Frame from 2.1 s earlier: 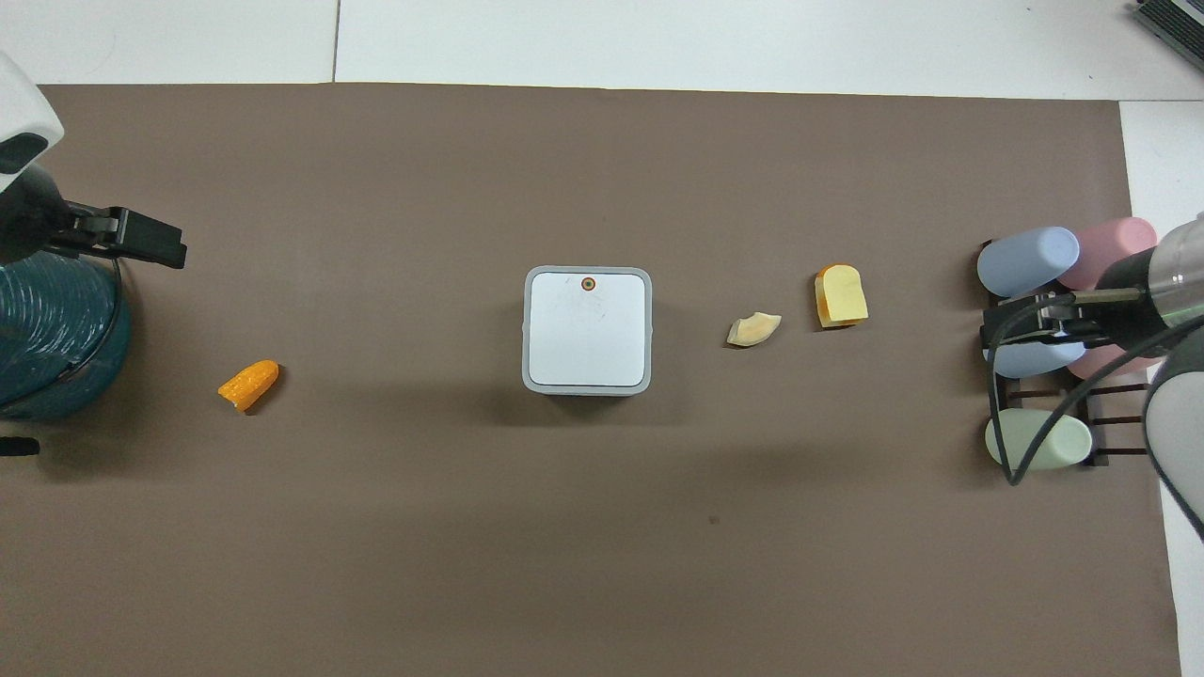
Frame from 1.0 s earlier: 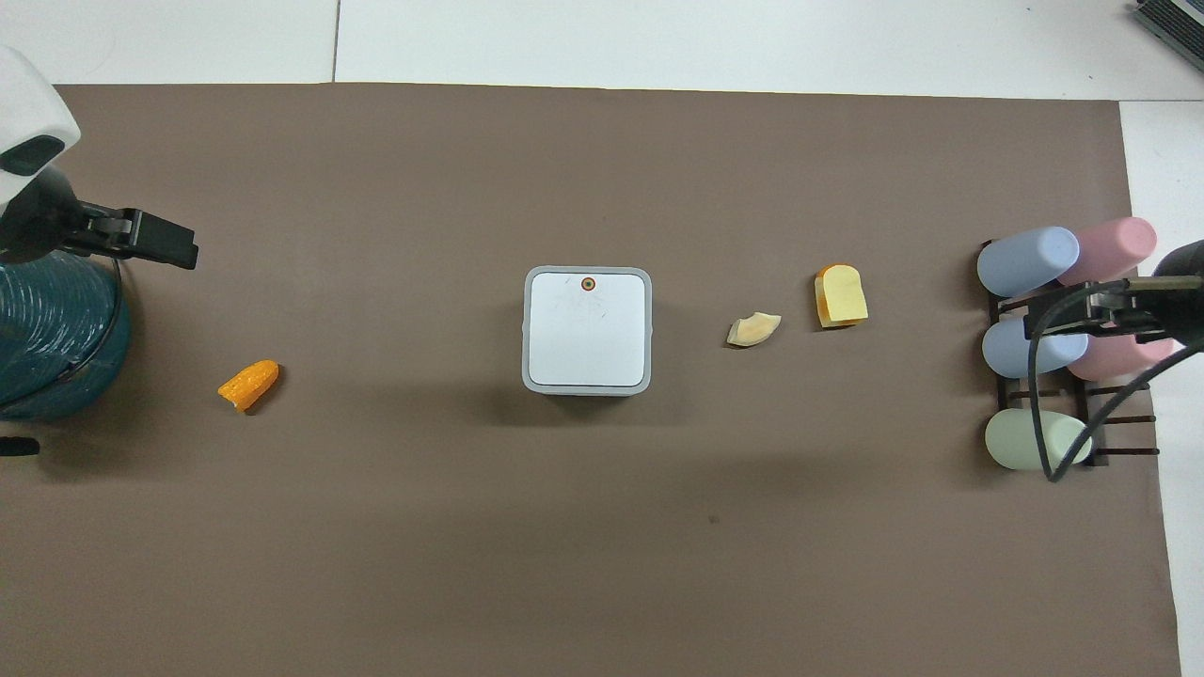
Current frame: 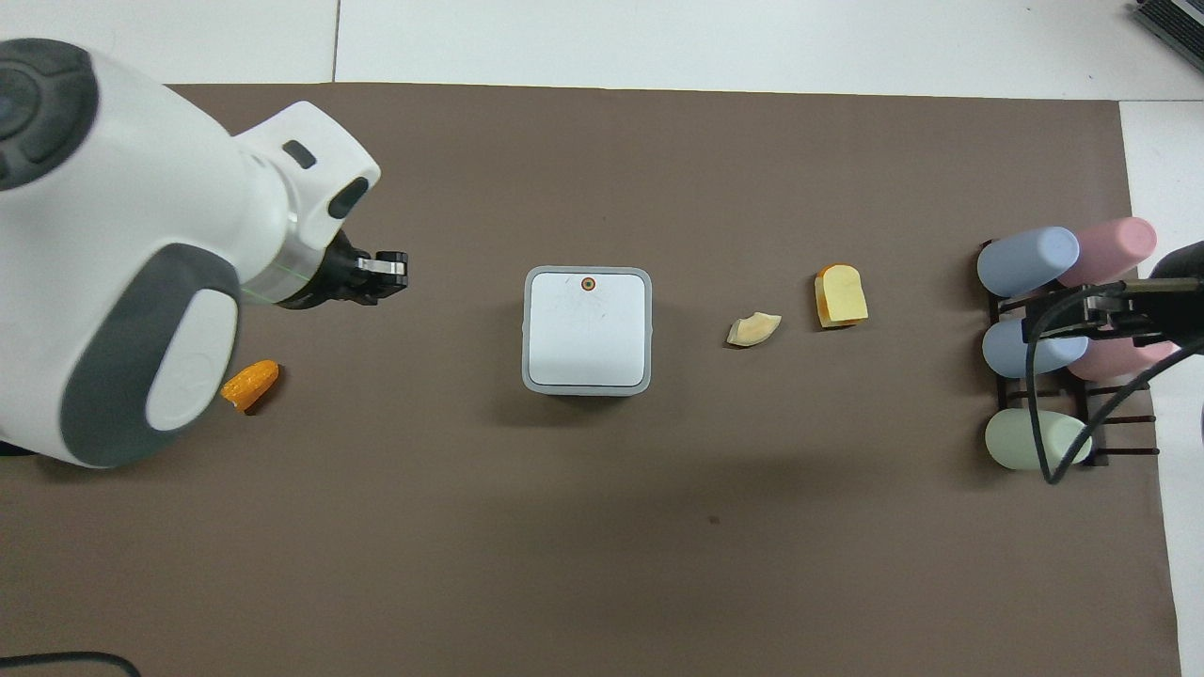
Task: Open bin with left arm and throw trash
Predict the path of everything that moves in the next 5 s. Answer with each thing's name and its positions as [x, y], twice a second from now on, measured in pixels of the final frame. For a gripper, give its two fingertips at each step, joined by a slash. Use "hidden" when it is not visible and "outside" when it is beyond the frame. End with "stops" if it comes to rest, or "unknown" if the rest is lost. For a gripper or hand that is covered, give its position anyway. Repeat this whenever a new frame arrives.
white bin lid: [587, 329] [587, 329] [587, 329] [587, 329] [587, 329] [587, 368] stops
yellow bread chunk: [841, 295] [841, 295] [841, 295] [841, 295] [841, 295] [841, 295] [841, 295] [841, 295] [841, 295] [841, 295] [827, 271]
robot's left gripper: [369, 290]/[367, 290] [523, 289]/[522, 290] [550, 281]/[549, 282] [578, 296]/[578, 296] [582, 296]/[581, 296] [446, 248]/[445, 248] [291, 237]/[282, 234] [251, 300]/[212, 264] [250, 351]/[215, 291] [251, 387]/[224, 328] [250, 403]/[225, 352]
robot's right gripper: [1137, 333]/[1032, 330] [1131, 332]/[1026, 330] [1148, 332]/[1042, 327] [1136, 328]/[1031, 317] [1114, 328]/[1011, 318] [1077, 313]/[980, 304] [1008, 290]/[925, 285] [939, 277]/[868, 283] [884, 280]/[820, 288] [855, 287]/[824, 290] [842, 265]/[834, 264]

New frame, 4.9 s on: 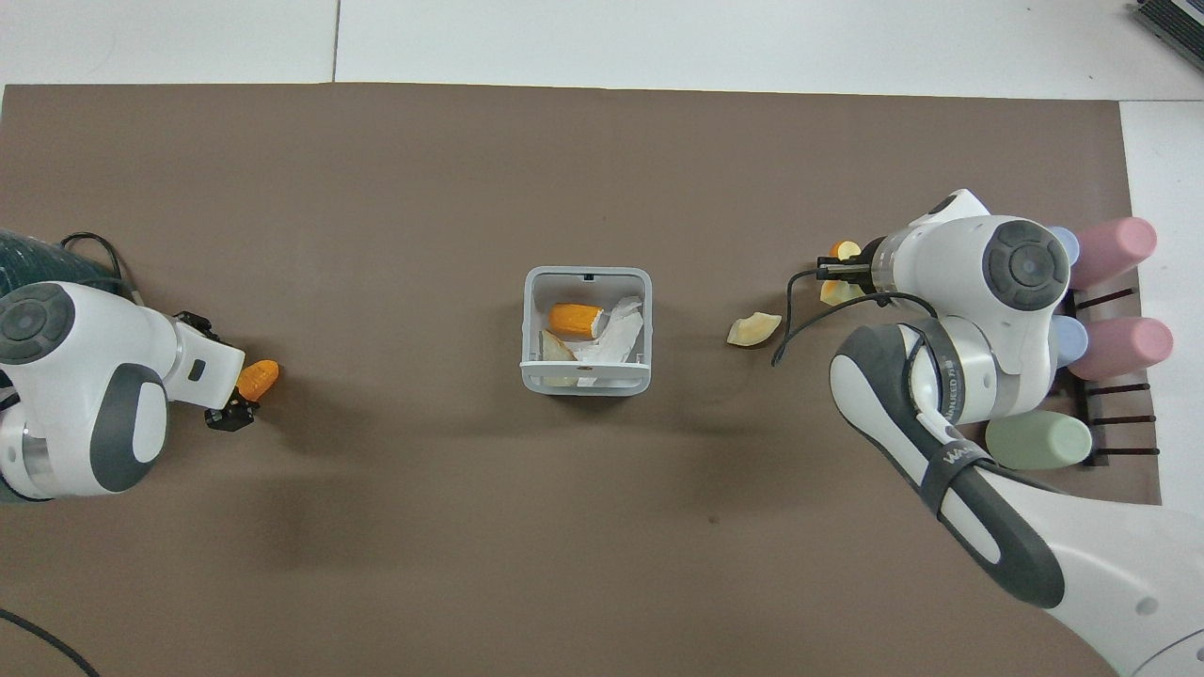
orange corn piece: [248, 384] [248, 372] [203, 318] [246, 294] [322, 298] [399, 296] [484, 286] hidden hidden hidden [559, 314]
yellow bread chunk: [843, 273] [728, 261] [628, 276] [590, 310] [579, 328] [577, 350] stops
small pale food scrap: [752, 329] [752, 329] hidden [752, 329] [752, 329] hidden [752, 329] [753, 330] [757, 326] [760, 308] [712, 298]
robot's left gripper: [249, 404]/[223, 349] [247, 387]/[237, 365] [200, 336]/[188, 311] [246, 310]/[224, 289] [332, 314]/[305, 298] [402, 316]/[373, 306] [527, 287]/[496, 287] [606, 309]/[577, 311] [612, 312]/[580, 315] [608, 300]/[546, 307] [425, 259]/[357, 265]
robot's right gripper: [847, 270]/[839, 269] [738, 257]/[730, 255] [636, 276]/[628, 273] [624, 325]/[587, 314] [642, 324]/[570, 301] [704, 290]/[635, 264] [797, 297]/[731, 276] [813, 331]/[752, 313] [784, 327]/[757, 320] [782, 295]/[777, 293] [730, 282]/[724, 280]

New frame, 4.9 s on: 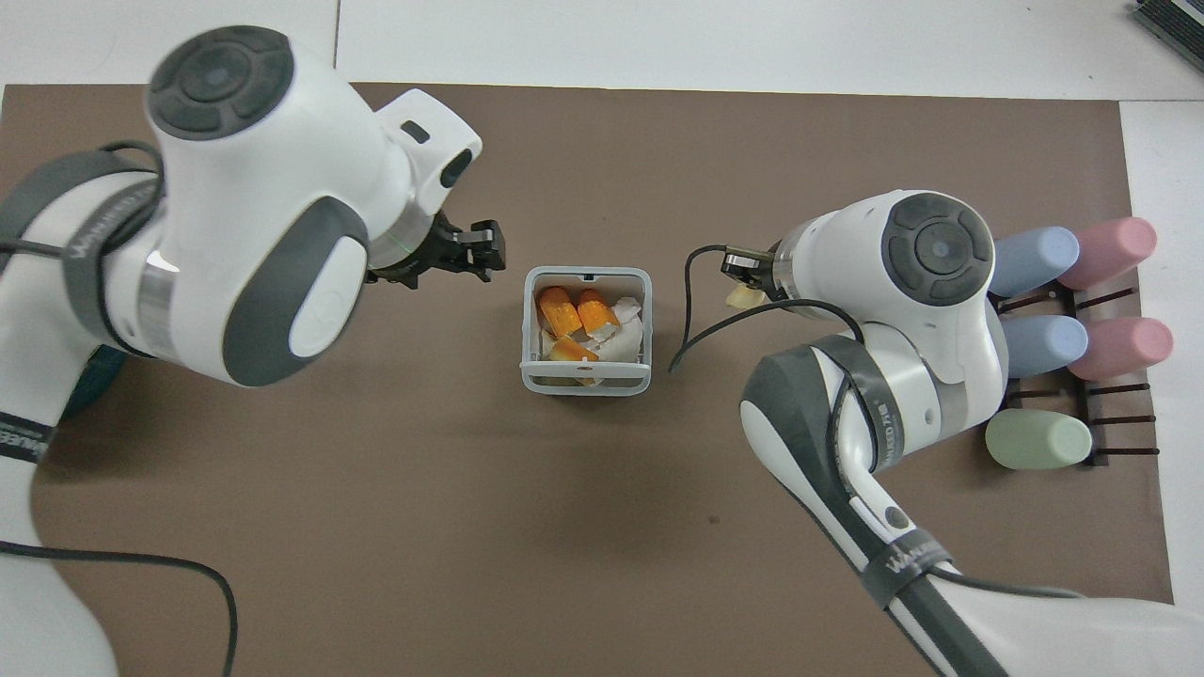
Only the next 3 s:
small pale food scrap: [749, 292] [619, 314] hidden hidden [615, 357] stops
robot's left gripper: [487, 268]/[420, 276] [271, 251]/[198, 250] [145, 303]/[62, 291] [172, 287]/[69, 270] [185, 296]/[86, 281] [170, 300]/[71, 287] [144, 300]/[43, 290]
robot's right gripper: [762, 281]/[756, 279] [648, 300]/[643, 298] [634, 327]/[594, 312] [703, 298]/[634, 268] [907, 276]/[824, 258] [1058, 283]/[963, 274] [1094, 288]/[992, 283]

